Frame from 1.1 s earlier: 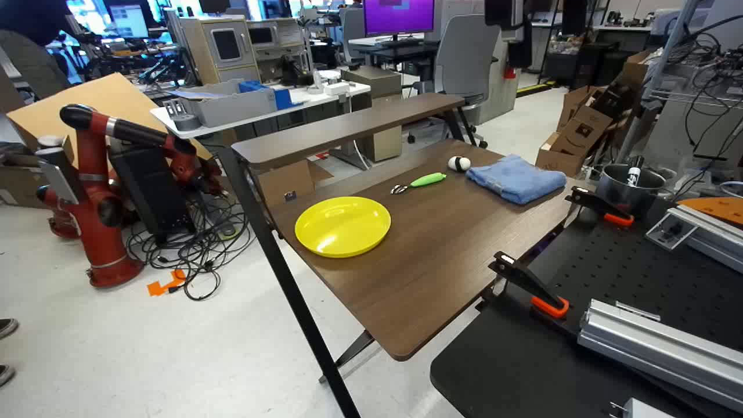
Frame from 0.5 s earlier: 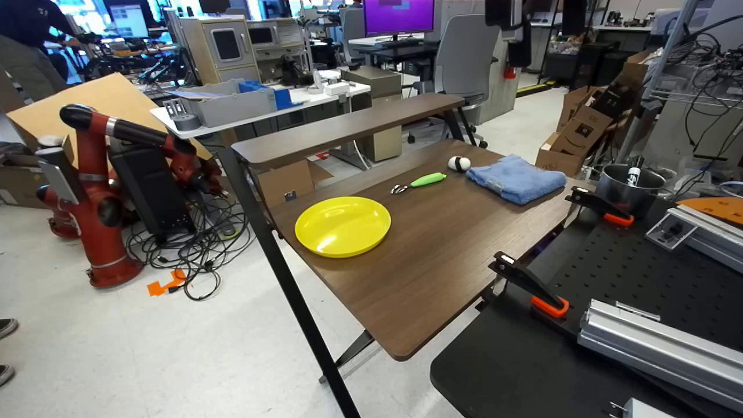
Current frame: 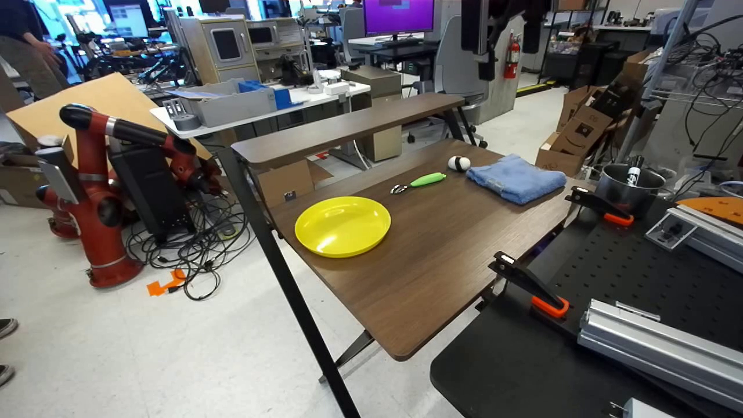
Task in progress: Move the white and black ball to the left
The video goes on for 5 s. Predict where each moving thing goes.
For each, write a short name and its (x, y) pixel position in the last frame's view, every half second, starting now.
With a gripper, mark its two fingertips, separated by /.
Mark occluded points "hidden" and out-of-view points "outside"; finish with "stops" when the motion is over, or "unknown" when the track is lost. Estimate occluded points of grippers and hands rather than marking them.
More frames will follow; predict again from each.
white and black ball: (460, 164) (460, 164) (460, 164) (460, 164) (460, 164) (460, 164) (460, 163) (455, 155) (452, 150) (446, 177) (432, 203)
gripper: (528, 52)/(489, 77) (502, 85)/(471, 104) (487, 103)/(461, 118) (476, 127)/(453, 139) (478, 141)/(457, 153) (477, 154)/(457, 165) (467, 162)/(458, 168) (461, 159)/(457, 161) (456, 153)/(452, 156) (452, 176)/(448, 180) (437, 203)/(434, 209)

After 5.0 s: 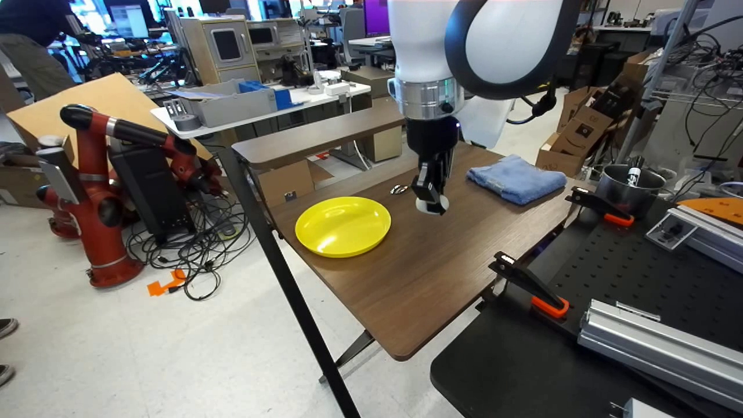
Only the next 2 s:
white and black ball: (432, 203) (420, 229) stops
gripper: (437, 203)/(434, 209) (425, 229)/(423, 237) (425, 231)/(420, 246) (429, 215)/(419, 249) (432, 196)/(419, 232)

